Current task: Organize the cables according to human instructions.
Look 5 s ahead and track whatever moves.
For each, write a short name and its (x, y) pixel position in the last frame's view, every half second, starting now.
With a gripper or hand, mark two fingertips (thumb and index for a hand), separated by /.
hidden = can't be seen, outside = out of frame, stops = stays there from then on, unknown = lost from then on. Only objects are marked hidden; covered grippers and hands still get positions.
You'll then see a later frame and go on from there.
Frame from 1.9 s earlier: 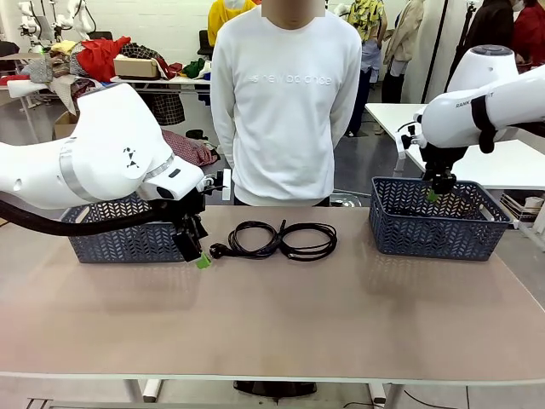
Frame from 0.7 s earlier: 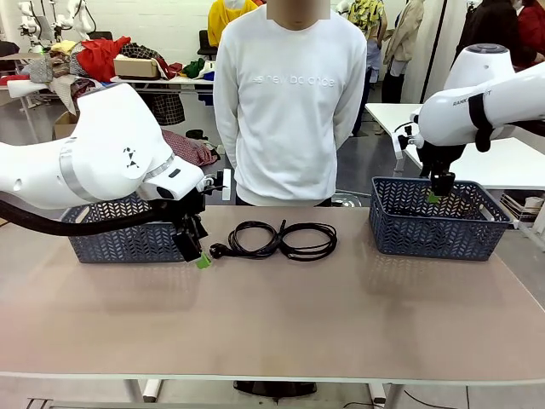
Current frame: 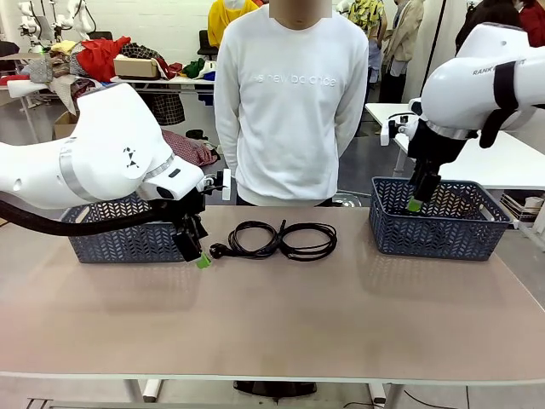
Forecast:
robot's left gripper: (205, 266)/(205, 238) (205, 266)/(205, 238) (205, 266)/(205, 238) (205, 266)/(205, 238) (205, 266)/(205, 238) (205, 266)/(205, 238) (205, 266)/(205, 238) (216, 259)/(221, 231) (234, 248)/(240, 225) (244, 248)/(248, 226) (245, 249)/(248, 227)
robot's right gripper: (414, 188)/(412, 210) (384, 208)/(378, 230) (373, 219)/(366, 243) stops

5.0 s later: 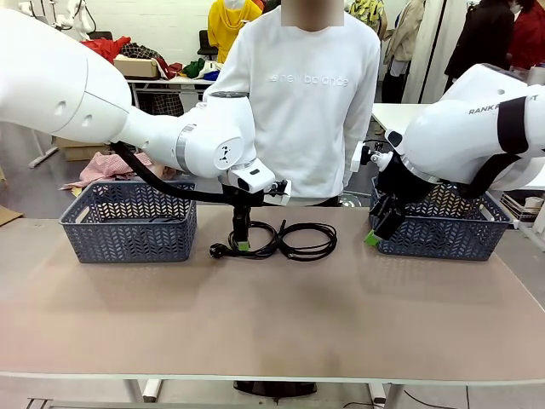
black power cord with plug: (248, 241) (248, 241) (248, 241) (248, 241) (248, 241) (248, 241) (247, 240) (246, 236) (239, 200) (196, 192) (160, 186)
hand on the left: (169, 175)/(161, 190) (171, 175)/(162, 190) (172, 175)/(163, 189) (172, 175)/(163, 189) (172, 175)/(163, 189) (172, 175)/(163, 189) (172, 175)/(163, 189) (174, 170)/(167, 183) outside outside (245, 215)/(240, 225)
robot's left gripper: (245, 249)/(248, 227) (244, 254)/(247, 232) (248, 258)/(252, 237) (250, 260)/(253, 240) (250, 261)/(253, 244) (250, 259)/(251, 249) (250, 255)/(250, 254) (249, 251)/(250, 248) (242, 217)/(242, 213) (208, 188)/(209, 185) (159, 195)/(160, 192)

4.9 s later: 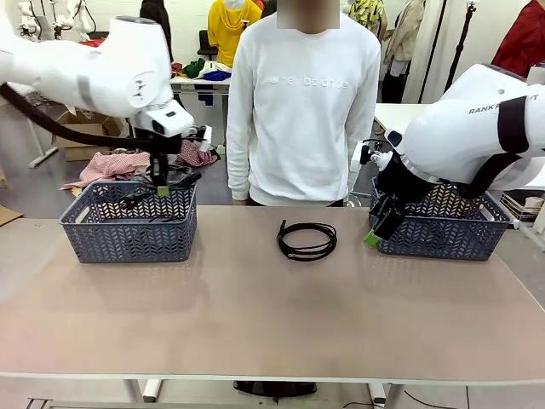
black power cord with plug: (162, 185) (151, 192) (147, 198) (149, 230) stops
robot's left gripper: (167, 194)/(167, 190) (147, 202)/(147, 198) (149, 210)/(150, 203) (147, 212)/(149, 196) (149, 214)/(151, 193) (153, 217)/(153, 196) (154, 217)/(155, 196) (188, 216)/(185, 195) (212, 232)/(207, 209) stops

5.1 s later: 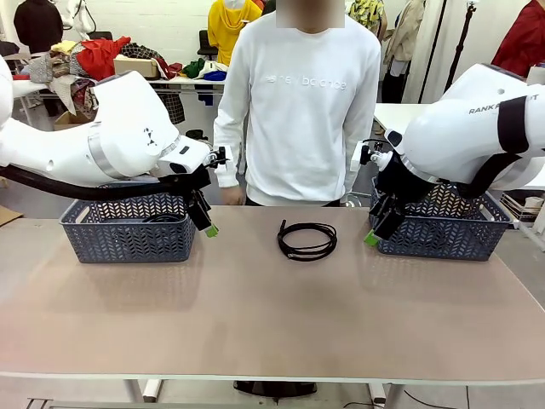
hand on the left: (240, 207)/(232, 218) (196, 159)/(187, 174) (161, 188)/(151, 207) (164, 184)/(156, 202) (166, 182)/(158, 198) (167, 179)/(159, 195) (166, 178)/(158, 196) (163, 178)/(157, 196) stops
hand on the right: outside outside (342, 217)/(346, 227) (342, 217)/(346, 227) (341, 217)/(345, 227) (340, 217)/(343, 227) (336, 217)/(340, 227) (330, 216)/(333, 225) stops
robot's left gripper: (213, 235)/(208, 212) (213, 235)/(209, 212) (213, 235)/(209, 212) (213, 235)/(209, 212) (214, 235)/(210, 211) (229, 223)/(215, 204) (263, 216)/(241, 202) (271, 214)/(247, 202) (271, 214)/(247, 202) (283, 219)/(253, 212) (299, 234)/(266, 230)

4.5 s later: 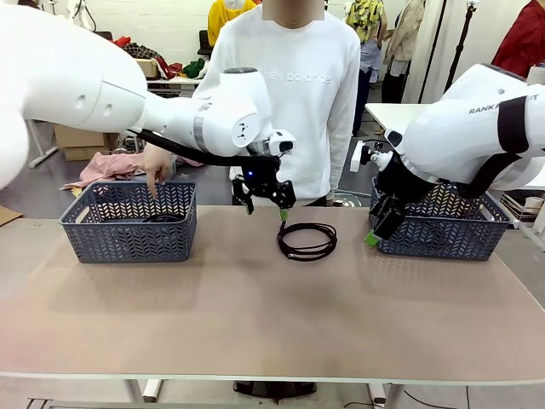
coiled black cable: (307, 241) (307, 241) (307, 241) (307, 241) (307, 241) (307, 241) (308, 241) (308, 242) (308, 242) (300, 237) (279, 223)
hand on the left: (162, 181)/(155, 199) (163, 182)/(156, 199) (164, 182)/(156, 199) (164, 182)/(157, 199) (165, 182)/(157, 199) (165, 182)/(158, 199) (165, 182)/(158, 199) (166, 181)/(158, 197) (166, 180)/(159, 196) (176, 183)/(169, 198) (199, 193)/(192, 207)
robot's left gripper: (283, 219)/(253, 212) (299, 234)/(266, 230) (302, 233)/(270, 230) (302, 233)/(271, 231) (302, 235)/(270, 233) (301, 239)/(270, 238) (300, 243)/(269, 242) (296, 246)/(271, 245) (288, 248)/(278, 247) (286, 246)/(282, 246) (285, 236)/(281, 236)

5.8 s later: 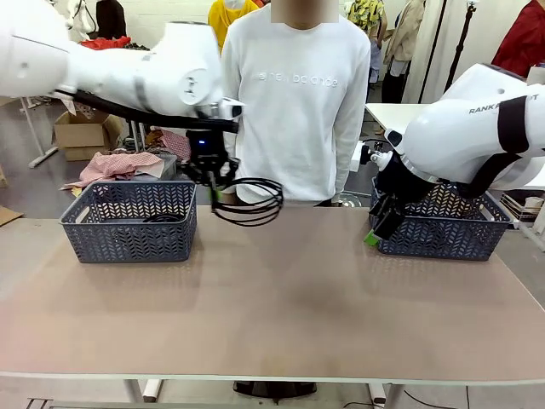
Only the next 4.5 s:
coiled black cable: (246, 201) (231, 200) (217, 200) (199, 195) (172, 192) (147, 190) (143, 199) (136, 221) stops
robot's left gripper: (219, 199)/(215, 198) (181, 196)/(177, 196) (185, 197)/(181, 197) (175, 195)/(170, 195) (139, 185)/(134, 185) (120, 191)/(115, 191) (121, 196)/(116, 197) (128, 195)/(109, 198) (132, 192)/(103, 196) (134, 191)/(99, 196)

